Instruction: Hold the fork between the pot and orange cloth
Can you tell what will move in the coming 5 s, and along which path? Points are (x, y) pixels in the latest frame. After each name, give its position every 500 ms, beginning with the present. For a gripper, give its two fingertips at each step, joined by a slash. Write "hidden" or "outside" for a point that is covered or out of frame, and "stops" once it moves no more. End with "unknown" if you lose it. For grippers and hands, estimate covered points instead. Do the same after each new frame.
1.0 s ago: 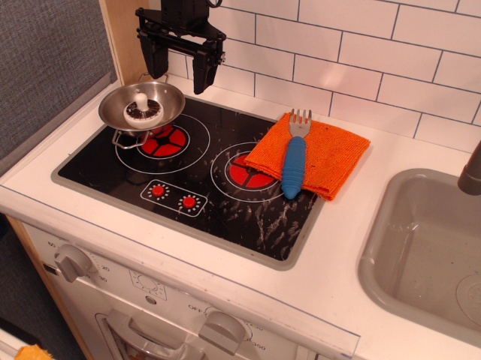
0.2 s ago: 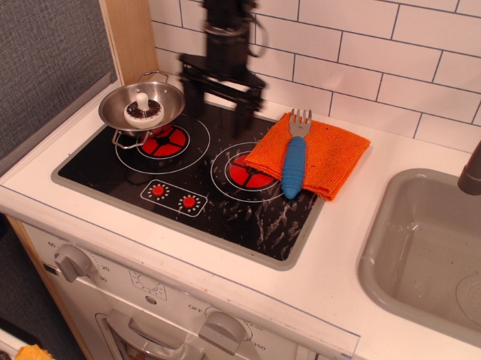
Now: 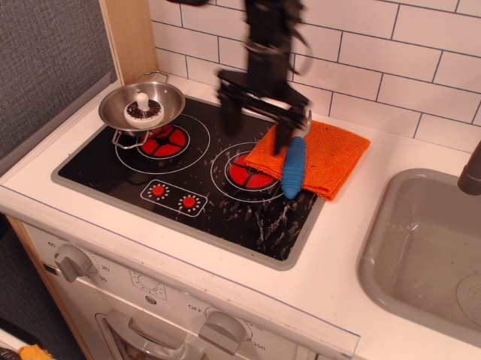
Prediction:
black robot gripper: (230, 135)/(278, 153) (260, 147)/(308, 165) (262, 148)/(310, 167) (267, 156)/(306, 173) (286, 160)/(303, 167) (279, 155)/(299, 164) (271, 153)/(308, 169) (268, 154)/(313, 174) (268, 158)/(309, 176) (282, 161)/(304, 172) (279, 139)/(289, 143)

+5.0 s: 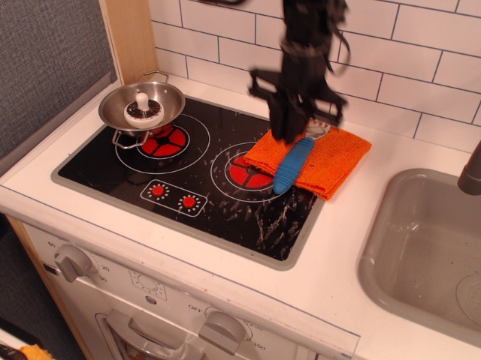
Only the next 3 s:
blue-handled fork: (301, 153) (301, 153) (301, 153) (300, 153) (298, 153) (282, 133) (258, 101)
black robot gripper: (279, 139)/(289, 143) (273, 129)/(291, 136) (268, 142)/(311, 163) (268, 150)/(307, 170) (270, 157)/(302, 174) (264, 141)/(285, 151) (242, 109)/(260, 115)

